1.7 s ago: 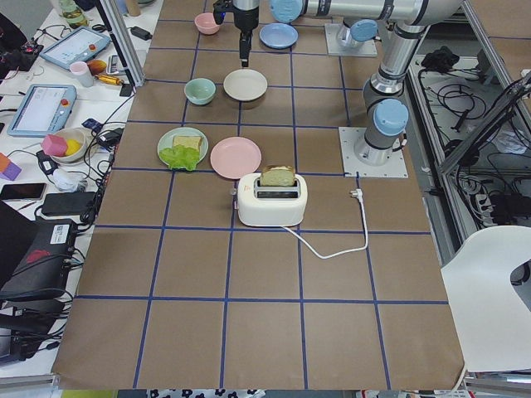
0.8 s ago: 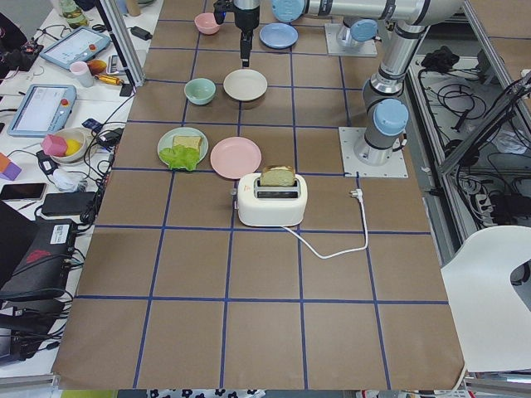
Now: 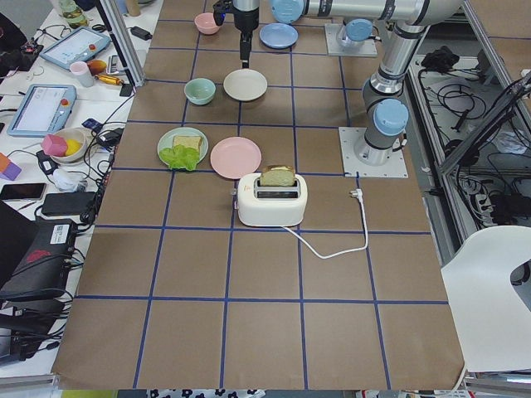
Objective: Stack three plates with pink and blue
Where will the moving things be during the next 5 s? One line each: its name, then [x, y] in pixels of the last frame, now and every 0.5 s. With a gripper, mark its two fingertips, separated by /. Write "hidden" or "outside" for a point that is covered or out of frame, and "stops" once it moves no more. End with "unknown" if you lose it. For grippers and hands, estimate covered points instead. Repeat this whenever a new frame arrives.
robot's right gripper: outside [260, 0]/outside [267, 13]/[268, 3] [275, 22]/[276, 13] [278, 27]/[280, 18] [279, 29]/[280, 20] [280, 29]/[282, 22] [281, 28]/[282, 25] [281, 27]/[281, 26] [280, 24]/[280, 24] [277, 18]/[277, 17]

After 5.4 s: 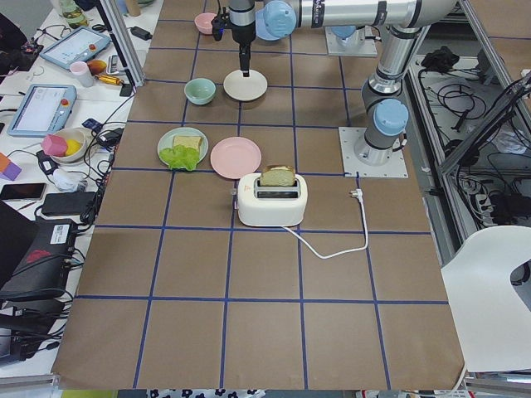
pink plate: [236, 158] [236, 158] [236, 158] [236, 158] [235, 157] [233, 156] [232, 151] [235, 124] [239, 100] [244, 81] [245, 80]
blue plate: [267, 25] [261, 16] [256, 10] [254, 9] [254, 8] [254, 8] [254, 8] [254, 8] [254, 8] hidden hidden
robot's left gripper: [247, 77]/[248, 60] [247, 83]/[248, 66] [246, 99]/[247, 82] [245, 124]/[249, 109] [239, 140]/[244, 127] [237, 143]/[241, 135] [237, 138]/[237, 137] [236, 115]/[236, 114] [243, 82]/[243, 82] [245, 62]/[245, 62] [248, 63]/[248, 62]
robot's right gripper: [273, 11]/[273, 10] [266, 2]/[267, 2] outside stops

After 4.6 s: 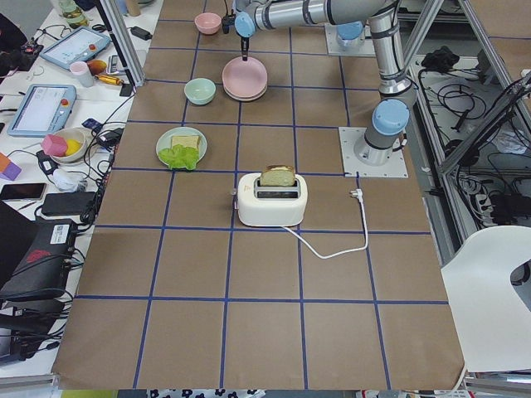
blue plate: hidden hidden hidden hidden [237, 60] [238, 64] [238, 70] [239, 75] [241, 76] stops
robot's left gripper: [245, 61]/[245, 60] [248, 63]/[248, 60] [247, 59]/[249, 47] [248, 53]/[252, 39] [254, 50]/[257, 34] [258, 54]/[259, 38] stops
robot's right gripper: outside outside outside [255, 16]/[255, 15] [248, 41]/[248, 40] [246, 56]/[246, 56] [247, 59]/[247, 59] [250, 62]/[250, 62] stops

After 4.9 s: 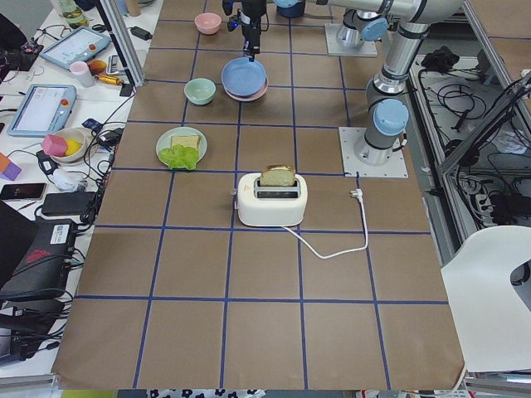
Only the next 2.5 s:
robot's right gripper: [253, 63]/[253, 62] [248, 63]/[253, 56] [233, 35]/[240, 25] outside outside outside

